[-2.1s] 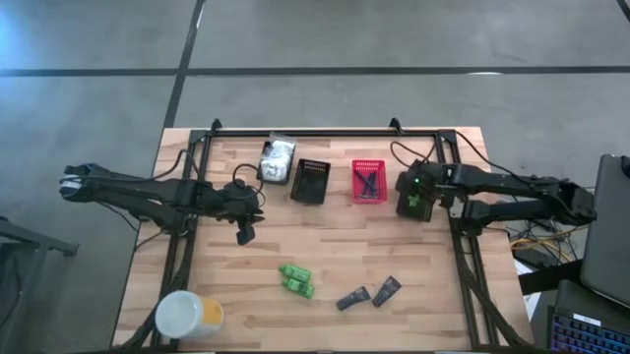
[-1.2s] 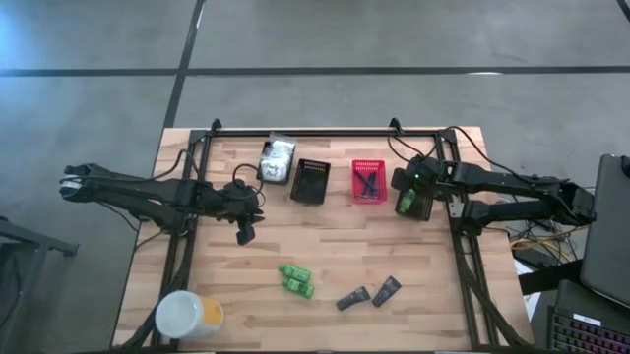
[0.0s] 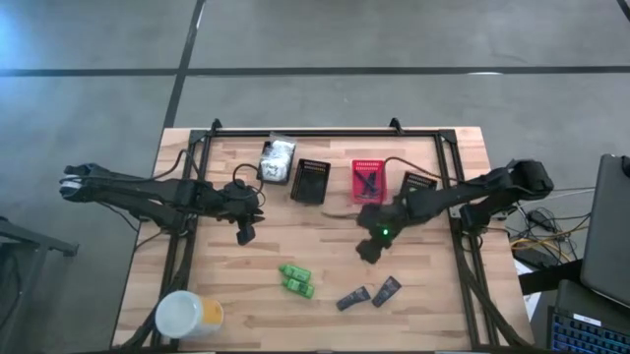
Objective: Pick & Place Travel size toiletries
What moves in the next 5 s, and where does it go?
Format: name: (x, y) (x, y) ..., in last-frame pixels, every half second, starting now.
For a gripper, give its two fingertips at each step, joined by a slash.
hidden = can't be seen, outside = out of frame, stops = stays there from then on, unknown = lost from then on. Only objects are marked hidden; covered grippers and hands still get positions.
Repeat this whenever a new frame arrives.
robot's right gripper: (362, 258)/(367, 253) (374, 298)/(375, 291) (387, 319)/(384, 312) (389, 317)/(387, 314) (381, 305)/(379, 302) (381, 305)/(377, 299) (383, 309)/(372, 294) (392, 302)/(383, 287) (390, 298)/(382, 285) (385, 300)/(378, 288) (380, 298)/(378, 293)

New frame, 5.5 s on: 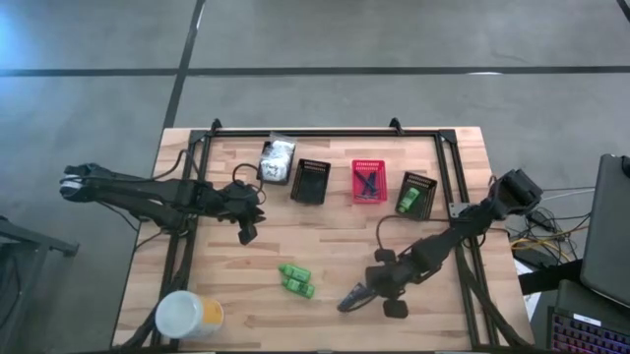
dark blue toiletry tube: (372, 288) (359, 262) (347, 236) (342, 226) (342, 226) (342, 226) (342, 226) (341, 226) (340, 225) (337, 220) (335, 216)
robot's left gripper: (263, 214)/(265, 219) (284, 207)/(284, 213) (307, 214)/(306, 221) (324, 216)/(320, 229) (329, 213)/(323, 232) (335, 213)/(329, 231) (335, 215)/(329, 232) (336, 217)/(332, 229) (335, 218)/(332, 228) (330, 218)/(327, 227) (315, 185)/(317, 194)
robot's right gripper: (376, 295)/(376, 293) (355, 251)/(356, 250) (344, 230)/(344, 229) (343, 230)/(344, 229) (343, 230)/(344, 229) (343, 230)/(343, 229) (343, 230)/(344, 229) (343, 230)/(344, 229) (343, 229)/(343, 228) (342, 230)/(343, 227) (350, 214)/(353, 210)

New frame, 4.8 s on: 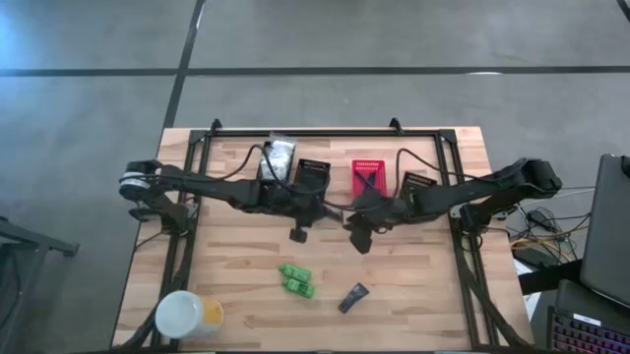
dark blue toiletry tube: (335, 216) hidden hidden hidden hidden (309, 187) stops
robot's left gripper: (324, 208)/(323, 217) (299, 170)/(304, 177) (292, 169)/(298, 175) (297, 171)/(302, 177) (299, 174)/(307, 183) (304, 178)/(311, 188) (287, 191)/(292, 202) (279, 203)/(282, 214) (268, 215)/(271, 227) (290, 217)/(292, 228) (289, 242)/(292, 252)
robot's right gripper: (343, 228)/(346, 223) (357, 204)/(360, 201) (358, 204)/(360, 202) (356, 206)/(359, 203) (355, 207)/(360, 202) (355, 226)/(359, 219) (353, 228)/(356, 225) (357, 272)/(360, 269) (356, 290)/(356, 288) (373, 289)/(373, 287) (367, 296)/(361, 287)

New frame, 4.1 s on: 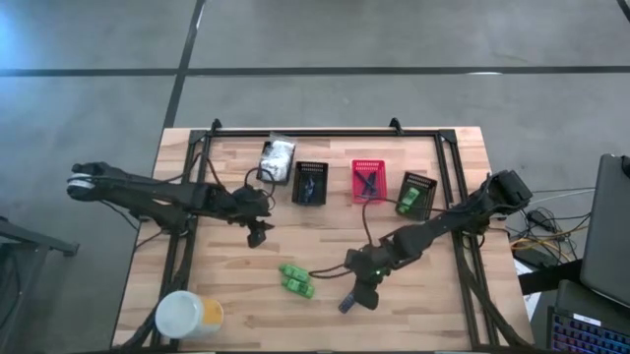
dark blue toiletry tube: (353, 297) (353, 297) (353, 297) (353, 297) (353, 297) (353, 297) (346, 286) (337, 271) (332, 254) stops
robot's left gripper: (269, 216)/(273, 227) (291, 220)/(294, 230) (290, 247)/(292, 258) (295, 258)/(297, 269) (298, 264)/(300, 275) (298, 264)/(300, 276) (301, 263)/(303, 275) (312, 250)/(312, 264) (317, 246)/(316, 259) stops
robot's right gripper: (355, 290)/(355, 289) (370, 291)/(370, 288) (365, 299)/(358, 289) (361, 307)/(351, 293) (358, 309)/(348, 294) (356, 306)/(350, 297) (350, 295)/(349, 293) (341, 275)/(340, 273) (334, 258)/(333, 256) stops

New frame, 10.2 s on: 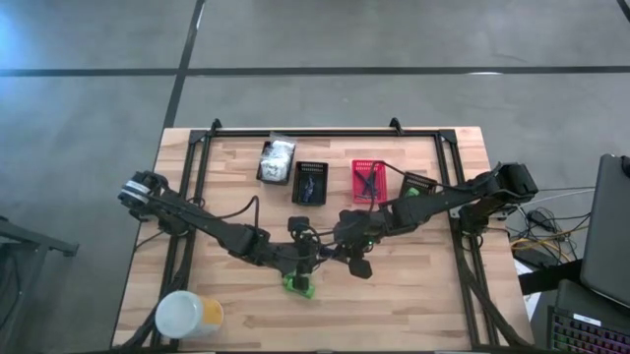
dark blue toiletry tube: (333, 253) (333, 253) (333, 253) (332, 252) (332, 251) (330, 247) (317, 225) hidden hidden hidden hidden
robot's left gripper: (326, 244)/(327, 257) (327, 242)/(328, 256) (329, 242)/(329, 257) (329, 241)/(330, 256) (329, 243)/(330, 254) (327, 241)/(328, 251) (313, 229)/(315, 239) (296, 180)/(302, 187) (296, 168)/(302, 173) (299, 175)/(308, 183) (301, 184)/(310, 194)
robot's right gripper: (334, 258)/(334, 256) (334, 257)/(334, 256) (335, 257)/(335, 256) (335, 256)/(334, 255) (335, 256)/(335, 255) (336, 259)/(335, 251) (341, 254)/(340, 241) (352, 228)/(354, 217) (354, 226)/(356, 216) stops

